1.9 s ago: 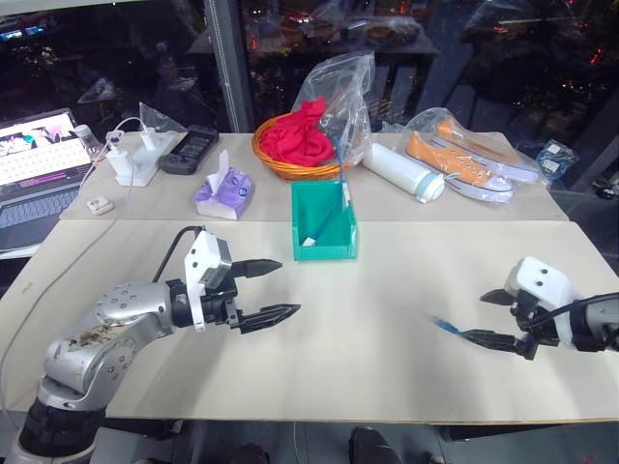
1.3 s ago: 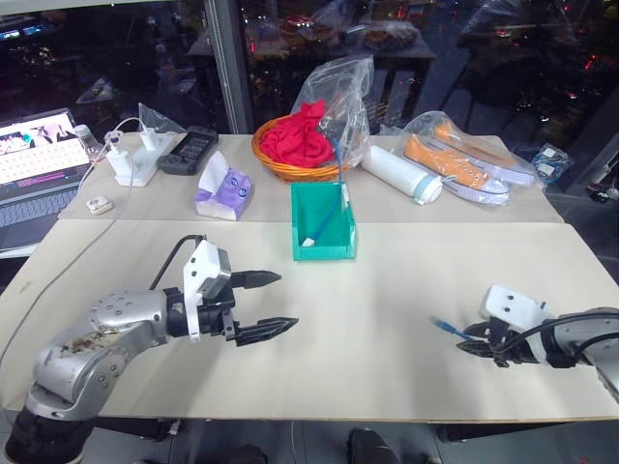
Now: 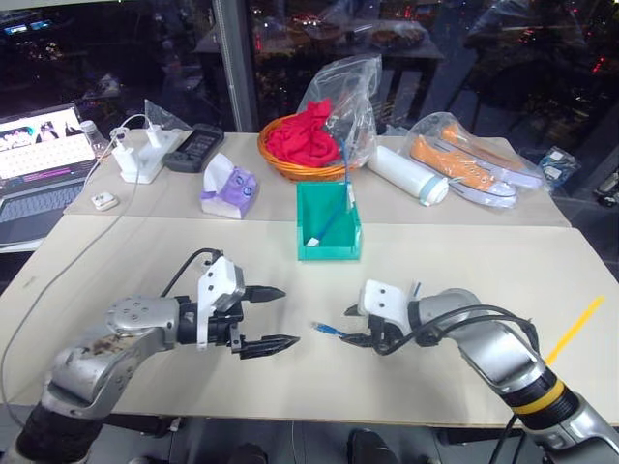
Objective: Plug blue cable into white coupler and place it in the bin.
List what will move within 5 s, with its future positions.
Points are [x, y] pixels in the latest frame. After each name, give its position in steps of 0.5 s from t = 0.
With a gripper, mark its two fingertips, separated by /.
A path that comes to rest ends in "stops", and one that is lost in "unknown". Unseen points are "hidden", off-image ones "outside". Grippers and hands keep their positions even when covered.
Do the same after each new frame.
blue network cable: [375, 333] [375, 333] [375, 333] [392, 276] [401, 247] [409, 245] [412, 249] [411, 247] [402, 249] [442, 218] [425, 212]
left gripper: [286, 294]/[300, 338] [320, 299]/[325, 337] [322, 318]/[322, 338] [339, 288]/[339, 300] [354, 274]/[356, 280] [364, 272]/[366, 279] [366, 273]/[369, 281] [366, 274]/[368, 281] [353, 265]/[367, 283] [266, 262]/[284, 269] [200, 278]/[235, 279]
right gripper: [343, 313]/[339, 337] [386, 298]/[374, 323] [397, 296]/[382, 320] [410, 303]/[394, 321] [400, 286]/[391, 293] [376, 268]/[373, 271] [369, 265]/[366, 270] [369, 266]/[367, 271] [365, 267]/[362, 272] [399, 232]/[397, 238] [384, 226]/[381, 232]

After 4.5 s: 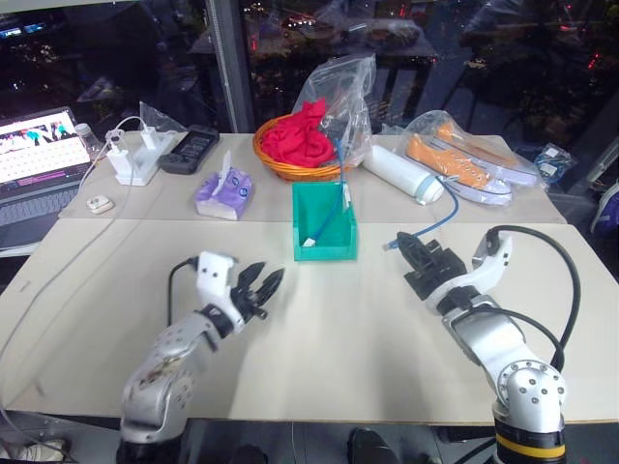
blue network cable: [442, 218] [425, 212] [422, 206] [426, 205] [428, 205] [410, 217] [392, 230] [388, 235] [378, 245] [367, 258] [382, 239]
white coupler: hidden [208, 268] [208, 268] [223, 267] [262, 264] [309, 283] [343, 303] [351, 305] stops
left gripper: [266, 262]/[284, 269] [200, 278]/[235, 279] [188, 276]/[225, 281] [214, 266]/[242, 274] [260, 261]/[275, 269] [309, 279]/[320, 289] [343, 300]/[354, 311] [350, 302]/[361, 313] stops
right gripper: [399, 232]/[397, 238] [384, 226]/[381, 232] [382, 221]/[379, 226] [384, 220]/[381, 225] [385, 222]/[383, 227] [376, 244]/[373, 250] [366, 267]/[364, 274] [358, 273]/[356, 280] [353, 283]/[351, 289] [351, 294]/[349, 300] [357, 277]/[355, 284]

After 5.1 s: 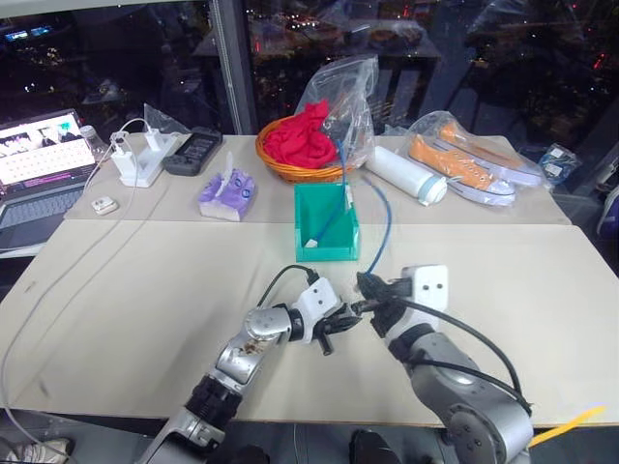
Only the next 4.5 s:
blue network cable: [386, 233] [380, 251] [377, 255] [369, 259] [361, 265] [362, 261] [372, 251] [385, 114] [332, 193] [335, 191]
white coupler: [352, 309] [353, 313] [352, 315] [351, 317] [354, 322] [359, 316] [368, 305] [352, 218] [320, 243] [320, 241]
left gripper: [350, 306]/[362, 318] [349, 311]/[362, 323] [349, 312]/[362, 324] [348, 313]/[362, 326] [351, 316]/[363, 331] [341, 308]/[353, 324] [323, 292]/[338, 311] [302, 279]/[321, 298] [282, 265]/[306, 280] [184, 246]/[216, 246]
right gripper: [359, 273]/[357, 279] [356, 289]/[354, 296] [356, 294]/[354, 301] [354, 297]/[352, 304] [356, 305]/[353, 311] [360, 299]/[357, 305] [369, 286]/[365, 292] [362, 190]/[359, 196] [313, 205]/[311, 211] [399, 233]/[374, 229]

